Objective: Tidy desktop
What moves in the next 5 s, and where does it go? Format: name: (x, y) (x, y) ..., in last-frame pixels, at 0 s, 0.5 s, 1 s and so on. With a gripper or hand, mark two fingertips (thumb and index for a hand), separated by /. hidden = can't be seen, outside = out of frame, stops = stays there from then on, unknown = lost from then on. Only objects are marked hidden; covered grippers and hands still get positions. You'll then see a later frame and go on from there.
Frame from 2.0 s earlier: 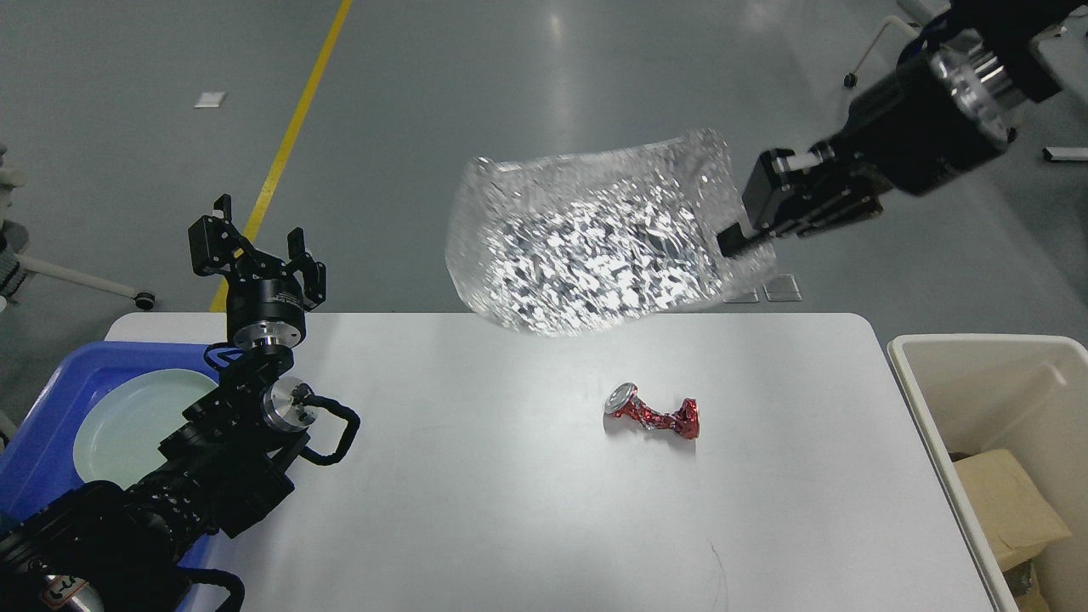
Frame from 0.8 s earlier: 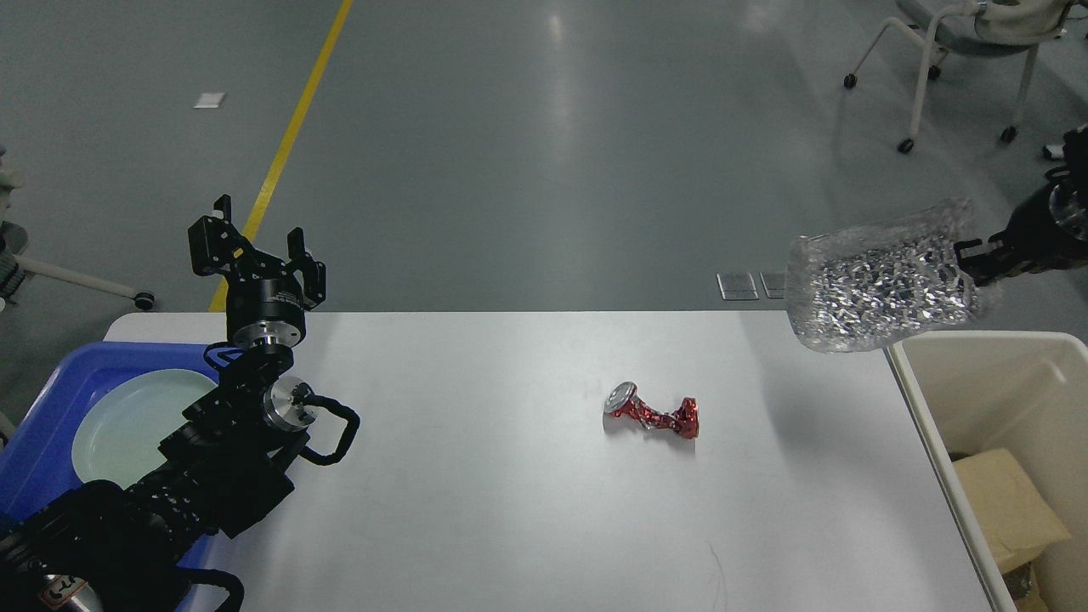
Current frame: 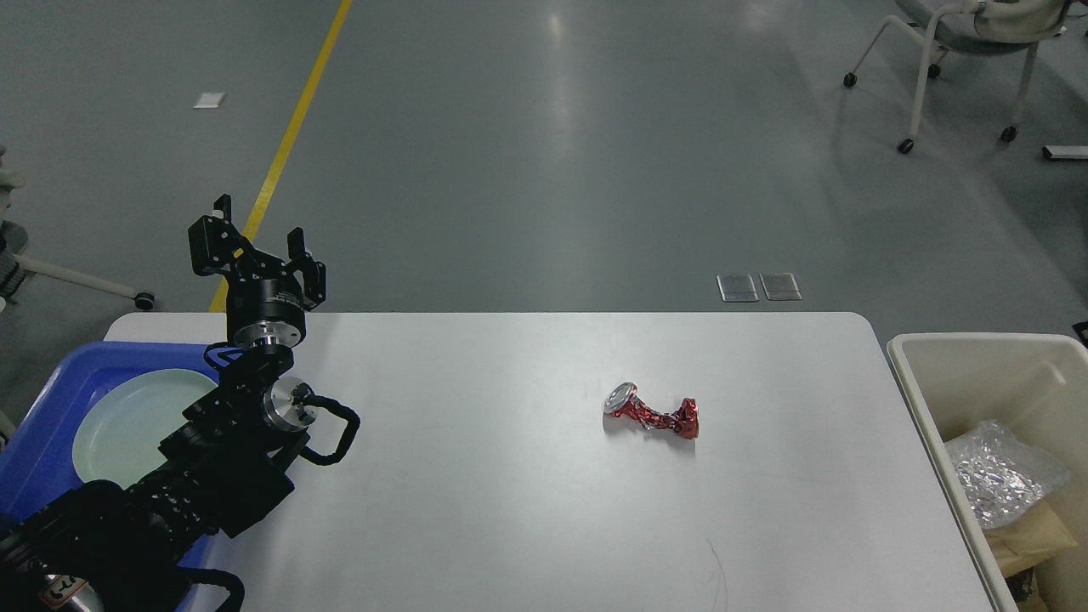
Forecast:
crushed red can: (651, 411) (651, 411) (651, 411) (651, 411) (651, 411) (651, 411) (651, 409) (657, 375) (662, 305) (744, 300) (870, 317)
robot's right gripper: outside (875, 322)/(952, 322) (650, 303)/(729, 326) (582, 320)/(659, 334) (628, 381)/(688, 378) (662, 402)/(706, 396) (686, 415)/(687, 415) (691, 393)/(691, 393) (705, 304)/(705, 304) (614, 41)/(614, 41) (898, 311)/(898, 311)

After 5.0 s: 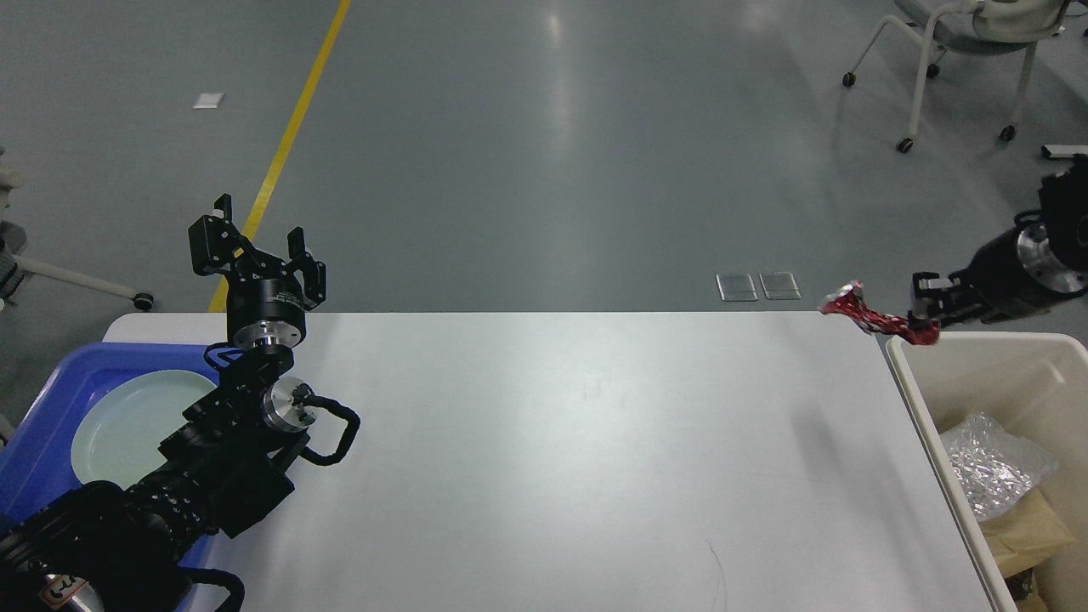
crushed red can: (879, 318) (1017, 403) hidden hidden hidden hidden hidden hidden hidden hidden hidden
hand on the left: outside outside outside outside outside (5, 160)/(12, 170) (51, 129)/(67, 136) (76, 117)/(91, 123) (70, 68)/(71, 80) (110, 170)/(116, 188) (125, 349)/(132, 334)
hand on the right: outside outside outside outside outside outside outside outside (70, 58)/(90, 87) (144, 98)/(157, 112) (284, 132)/(292, 131)
robot's right gripper: (916, 318)/(916, 318) (1051, 376)/outside (1024, 368)/outside (841, 212)/(897, 246) (742, 59)/(728, 131) (717, 61)/(669, 123) (665, 89)/(615, 145) (662, 141)/(611, 190) (705, 230)/(654, 270) (741, 256)/(690, 294) (762, 255)/(711, 294)

